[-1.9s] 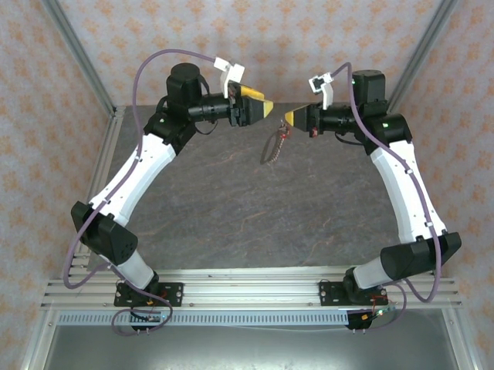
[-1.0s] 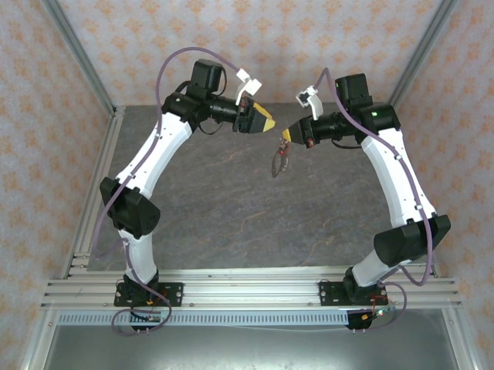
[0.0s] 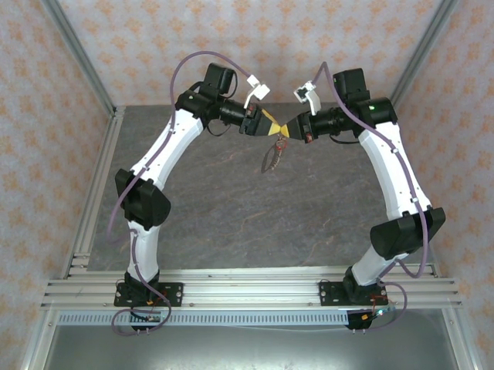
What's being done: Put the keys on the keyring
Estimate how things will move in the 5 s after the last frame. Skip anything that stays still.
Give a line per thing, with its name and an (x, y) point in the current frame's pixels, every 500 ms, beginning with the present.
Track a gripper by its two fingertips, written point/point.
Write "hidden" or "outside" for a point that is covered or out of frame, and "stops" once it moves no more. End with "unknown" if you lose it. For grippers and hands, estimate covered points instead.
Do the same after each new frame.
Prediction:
keyring with metal plate and red-tagged key: (274, 153) (276, 153) (276, 152) (279, 153) (277, 152) (283, 136) (279, 120) (276, 105) (276, 104) (279, 103) (283, 100)
robot's left gripper: (278, 125)/(279, 129) (277, 129)/(278, 133) (280, 131)/(280, 134) (281, 130)/(281, 132) (281, 131)/(281, 131) (285, 115)/(285, 115) (284, 90)/(284, 90) (273, 77)/(273, 77) (274, 74)/(274, 74) (280, 80)/(280, 80) (283, 81)/(283, 81)
robot's right gripper: (282, 131)/(282, 131) (282, 131)/(282, 131) (282, 130)/(282, 130) (282, 129)/(282, 129) (282, 128)/(282, 128) (287, 111)/(293, 110) (310, 94)/(317, 95) (312, 84)/(318, 85) (298, 89)/(302, 89) (291, 94)/(294, 93) (290, 91)/(293, 90)

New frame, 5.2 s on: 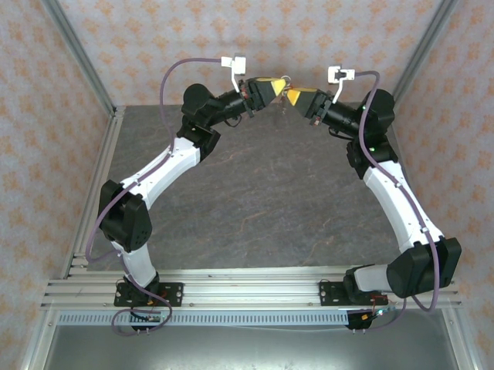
keyring with metal plate and red-tagged key: (284, 99) (283, 101) (282, 102) (283, 104) (290, 109) (288, 109) (287, 108) (284, 109) (288, 109) (287, 110) (282, 109)
robot's right gripper: (289, 93)/(290, 92) (288, 95)/(288, 95) (283, 102)/(283, 102) (280, 105)/(280, 105) (306, 107)/(309, 106) (309, 87)/(312, 87) (296, 91)/(298, 91) (288, 102)/(288, 102) (299, 100)/(303, 100) (289, 99)/(292, 99) (289, 100)/(289, 100)

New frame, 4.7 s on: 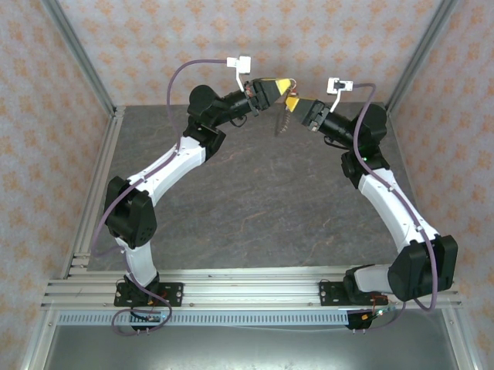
keyring with metal plate and red-tagged key: (286, 110) (280, 108) (281, 102) (278, 97) (279, 102) (280, 105) (283, 106) (287, 110) stops
robot's right gripper: (288, 100)/(290, 100) (286, 102)/(286, 102) (280, 103)/(280, 103) (273, 100)/(273, 100) (282, 103)/(282, 103) (279, 106)/(279, 106) (276, 105)/(277, 105) (289, 108)/(296, 109) (312, 100)/(317, 101) (306, 83)/(308, 85) (298, 82)/(299, 83)

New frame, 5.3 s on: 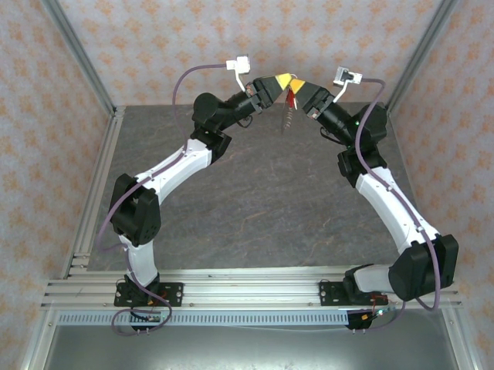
keyring with metal plate and red-tagged key: (289, 106) (287, 107) (291, 108) (285, 125) (283, 136) (283, 135) (285, 135) (290, 131) (289, 122) (278, 121) (276, 118)
robot's left gripper: (288, 75)/(288, 75) (288, 75)/(288, 75) (269, 75)/(276, 79) (275, 84)/(280, 91) (279, 103)/(283, 108) (283, 105)/(285, 110) (287, 108)/(287, 108) (290, 110)/(290, 110) (288, 99)/(288, 99) (287, 94)/(287, 94) (283, 91)/(284, 91)
robot's right gripper: (292, 82)/(293, 83) (293, 81)/(293, 81) (298, 87)/(298, 87) (290, 107)/(290, 107) (289, 112)/(289, 112) (288, 113)/(288, 113) (289, 112)/(289, 112) (291, 115)/(295, 115) (291, 116)/(294, 115) (292, 114)/(292, 114) (281, 115)/(283, 115)

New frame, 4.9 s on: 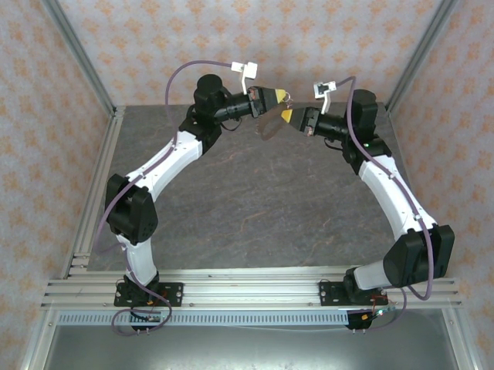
keyring with metal plate and red-tagged key: (274, 119) (286, 113) (286, 113) (286, 113) (284, 111) (283, 109) (279, 111) (274, 129) (291, 123) (299, 118) (297, 107)
robot's left gripper: (283, 92)/(283, 92) (284, 86)/(284, 86) (284, 80)/(284, 80) (287, 82)/(287, 82) (287, 82)/(287, 82) (286, 81)/(286, 81) (285, 84)/(285, 84) (284, 89)/(284, 89) (279, 95)/(280, 96) (254, 102)/(271, 104) (244, 109)/(265, 105)
robot's right gripper: (283, 114)/(283, 114) (313, 103)/(318, 102) (306, 97)/(310, 98) (295, 98)/(299, 99) (292, 99)/(292, 99) (285, 104)/(285, 104) (278, 110)/(278, 110) (280, 112)/(280, 112) (286, 107)/(286, 107) (300, 101)/(300, 101) (296, 96)/(296, 96)

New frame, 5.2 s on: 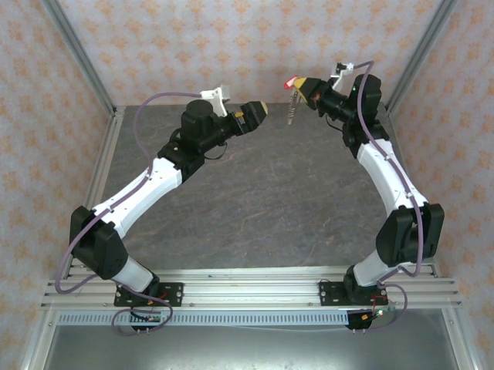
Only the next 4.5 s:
keyring with metal plate and red-tagged key: (294, 101) (294, 95) (296, 87) (299, 99) (290, 110) (293, 120) (306, 116) (289, 140) (274, 161) (271, 164)
robot's left gripper: (244, 113)/(264, 106) (245, 123)/(260, 108) (245, 129)/(261, 114) (239, 131)/(256, 116) (234, 134)/(253, 121) (235, 135)/(253, 121) (234, 135)/(252, 121) (234, 141)/(252, 126) stops
robot's right gripper: (296, 84)/(296, 84) (298, 70)/(298, 70) (298, 64)/(298, 64) (294, 82)/(294, 82) (293, 91)/(293, 91) (293, 97)/(293, 97) (300, 104)/(300, 104) (276, 162)/(276, 162) (266, 175)/(266, 175) (256, 177)/(259, 186)

